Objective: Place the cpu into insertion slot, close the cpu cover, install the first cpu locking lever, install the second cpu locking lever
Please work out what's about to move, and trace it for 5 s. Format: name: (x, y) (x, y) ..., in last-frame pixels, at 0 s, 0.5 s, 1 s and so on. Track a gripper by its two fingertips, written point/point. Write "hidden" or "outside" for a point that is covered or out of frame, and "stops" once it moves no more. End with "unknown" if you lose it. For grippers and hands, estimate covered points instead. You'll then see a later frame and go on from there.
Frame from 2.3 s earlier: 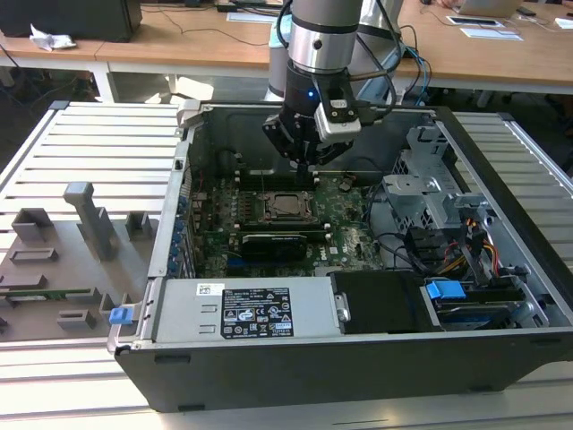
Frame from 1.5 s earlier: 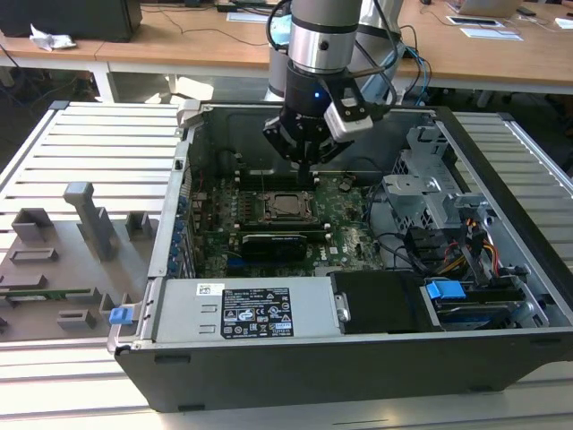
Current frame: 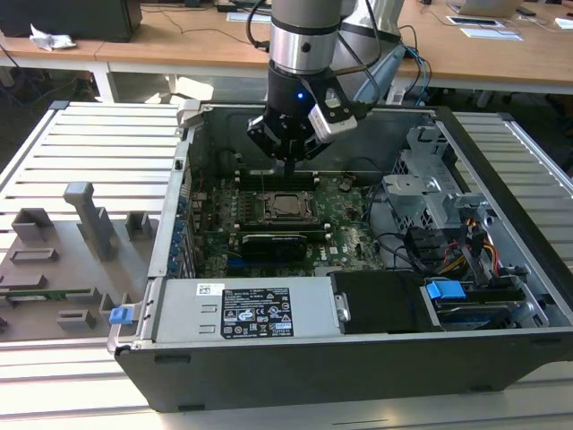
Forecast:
first metal cpu locking lever: (262, 182) (262, 182) (262, 182) (262, 182) (262, 182) (262, 182) (262, 182) (262, 182) (265, 182) (270, 183) (275, 184)
gripper: (291, 179)/(291, 179) (280, 179)/(279, 179) (272, 179)/(272, 179) (262, 179)/(261, 179) (257, 179)/(256, 179) (254, 176)/(253, 176) (252, 170)/(251, 170) (251, 160)/(251, 160) (252, 162)/(252, 162) (258, 164)/(258, 164) (265, 164)/(264, 164)

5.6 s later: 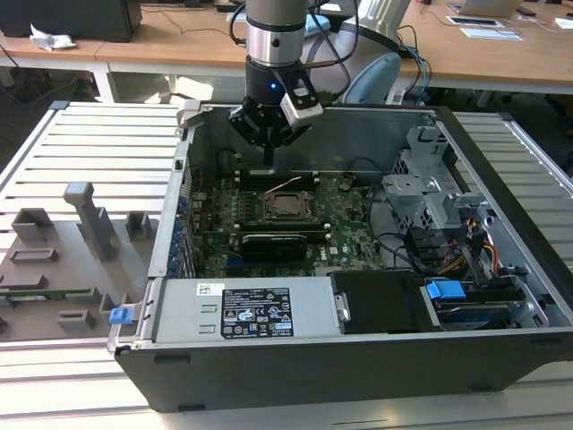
gripper: (269, 165)/(269, 165) (269, 165)/(269, 165) (269, 167)/(269, 167) (269, 169)/(269, 169) (269, 170)/(269, 170) (269, 171)/(269, 171) (269, 174)/(268, 174) (269, 177)/(268, 177) (270, 179)/(269, 179) (276, 182)/(275, 182) (279, 184)/(279, 184)

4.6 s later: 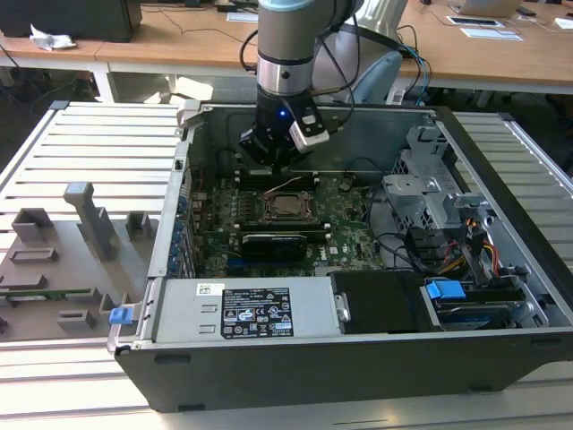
gripper: (276, 182)/(276, 182) (280, 184)/(280, 184) (284, 185)/(284, 185) (287, 186)/(287, 186) (289, 188)/(289, 188) (292, 189)/(292, 189) (293, 191)/(292, 191) (293, 192)/(293, 192) (293, 194)/(293, 194) (294, 194)/(294, 194) (296, 185)/(295, 185)

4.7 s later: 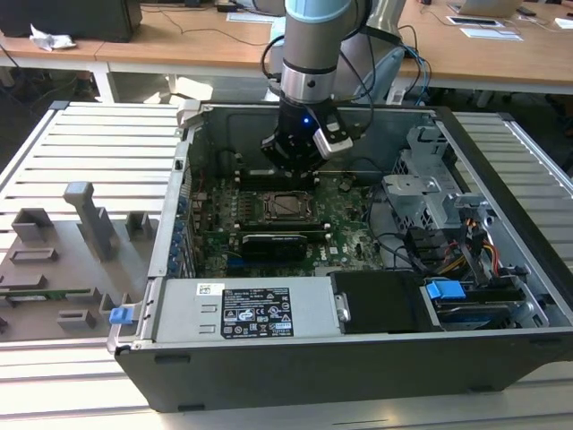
gripper: (295, 191)/(295, 191) (296, 189)/(296, 189) (298, 202)/(298, 202) (298, 200)/(298, 200) (300, 191)/(299, 191) (301, 185)/(300, 185) (302, 179)/(301, 179) (303, 175)/(302, 175) (303, 169)/(303, 169) stops

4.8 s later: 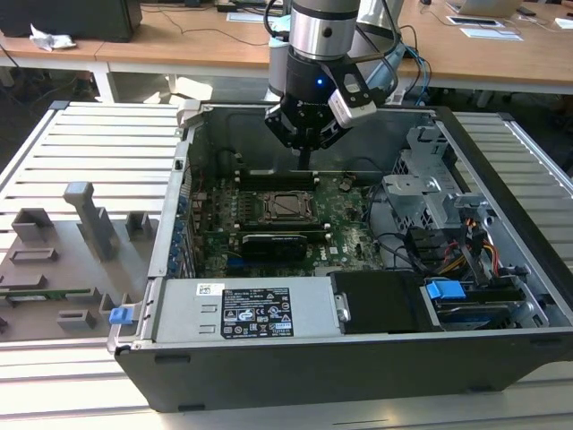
gripper: (304, 169)/(303, 169) (304, 169)/(303, 169) (304, 171)/(304, 171) (305, 177)/(305, 177) (306, 180)/(305, 180) (306, 184)/(306, 184) (305, 190)/(305, 190) (304, 197)/(304, 197) (304, 202)/(303, 202) (302, 207)/(302, 207) (297, 211)/(297, 211)

